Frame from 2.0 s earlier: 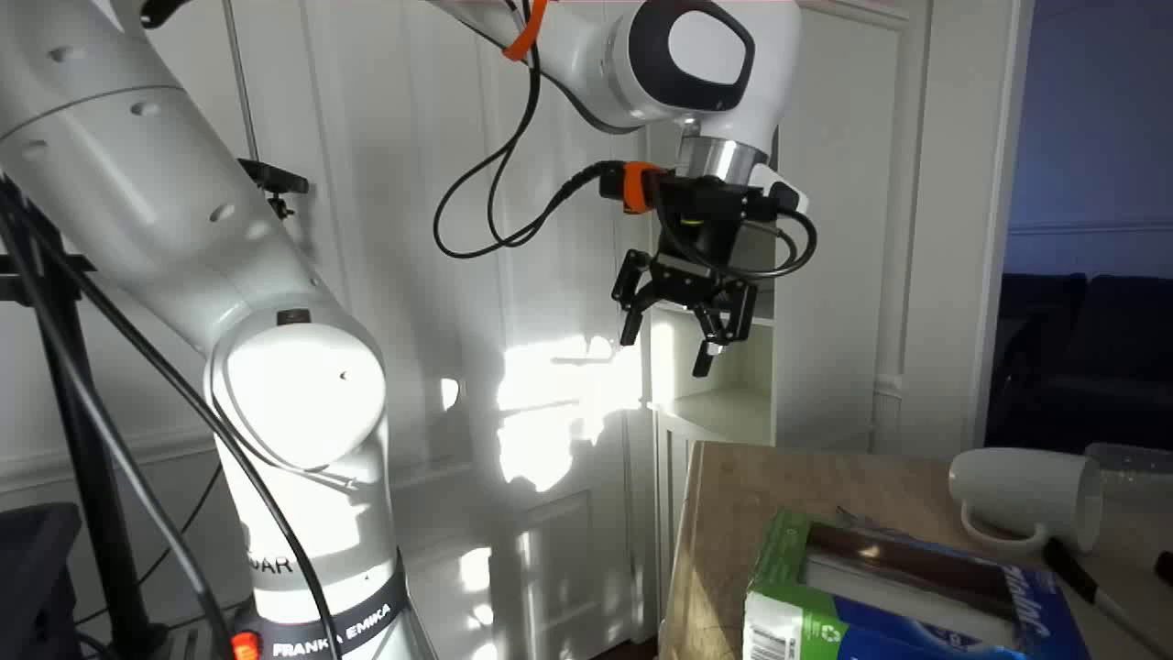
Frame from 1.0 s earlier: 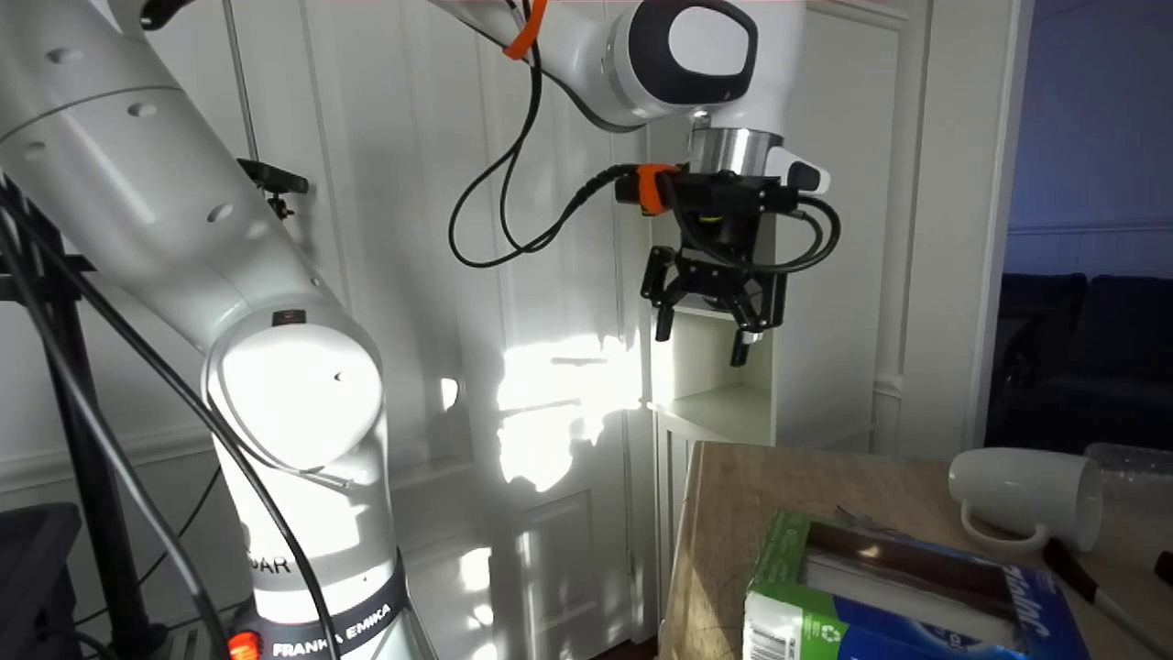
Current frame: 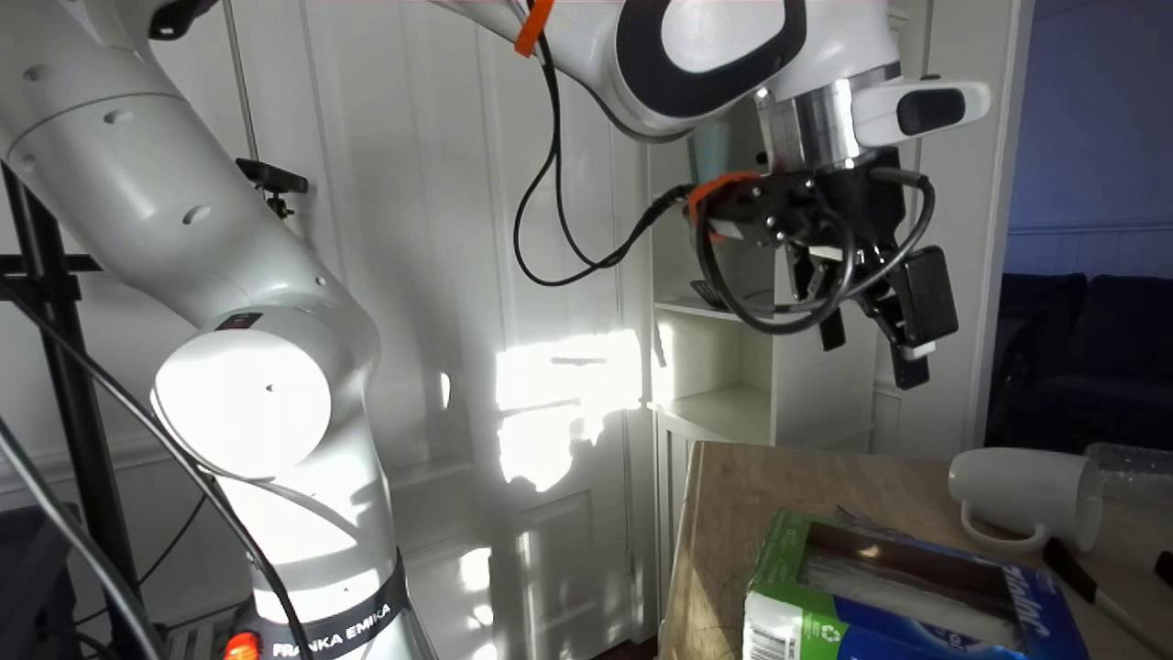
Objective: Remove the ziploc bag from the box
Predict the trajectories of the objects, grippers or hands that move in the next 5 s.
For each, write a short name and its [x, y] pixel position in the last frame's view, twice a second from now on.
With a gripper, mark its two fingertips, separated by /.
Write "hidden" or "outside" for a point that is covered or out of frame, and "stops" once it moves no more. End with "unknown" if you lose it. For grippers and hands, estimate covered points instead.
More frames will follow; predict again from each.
gripper: [911, 384]/[838, 350] [979, 486]/[919, 428] [978, 499]/[922, 440] [986, 564]/[938, 500] [963, 590]/[920, 527] [959, 592]/[930, 550] [971, 618]/[944, 579] [983, 646]/[957, 608] [976, 647]/[959, 621] [971, 640]/[957, 619] [962, 623]/[957, 616]

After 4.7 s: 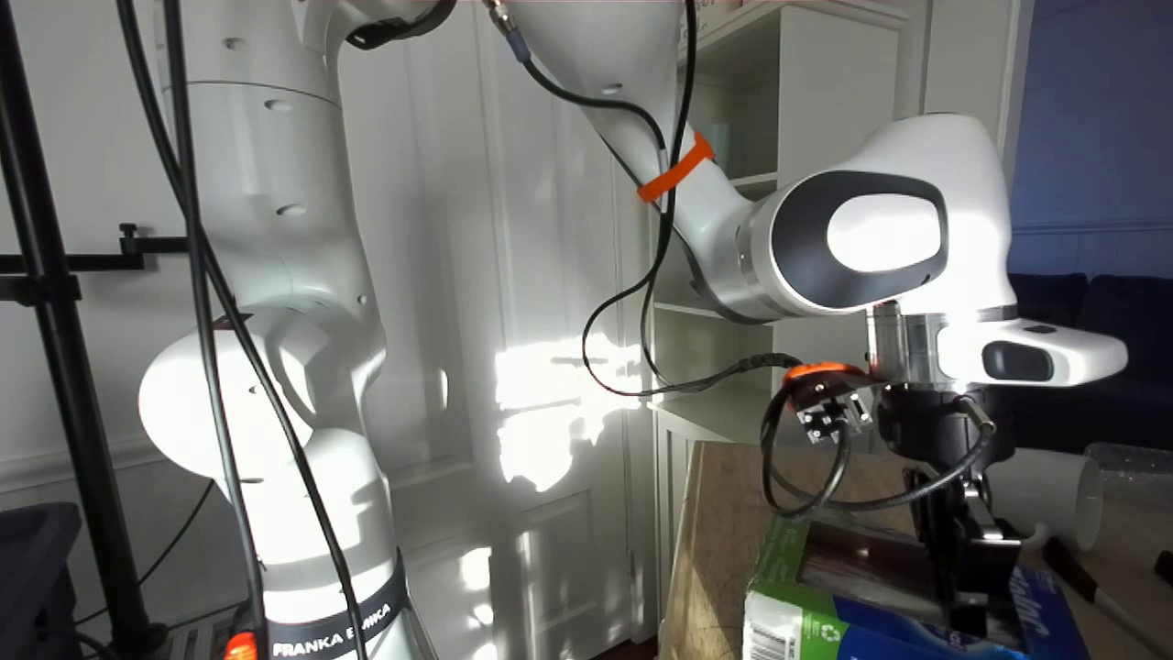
clear ziploc bag: [904, 592] [902, 590] [899, 588] [895, 587] [891, 582] [886, 554] [866, 501] [834, 459] [806, 452] [780, 444] [793, 430]
blue and green Ziploc box: [907, 607] [907, 607] [901, 605] [895, 603] [888, 601] stops
gripper: [969, 634]/[956, 616] [961, 622]/[957, 615] [948, 605]/[946, 602] [938, 588]/[937, 588] [905, 556]/[905, 556] [887, 495]/[887, 495] [875, 434]/[874, 434] [817, 373]/[817, 372] [785, 375]/[785, 374] [783, 385]/[783, 384] [791, 361]/[790, 360]

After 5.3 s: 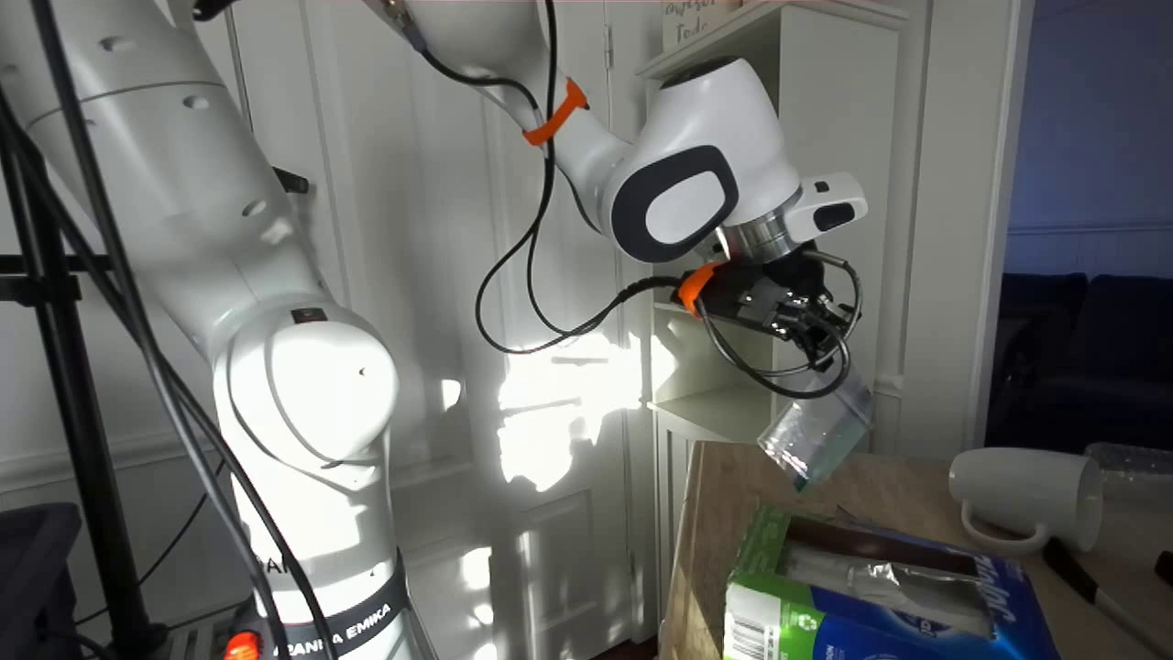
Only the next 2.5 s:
clear ziploc bag: [817, 429] [860, 460] [860, 477] [856, 494] [852, 508] [852, 508]
gripper: [822, 365]/[821, 365] [875, 397]/[874, 397] [878, 441]/[867, 436] [868, 455]/[827, 433] [852, 435]/[796, 407] [757, 366]/[728, 346]

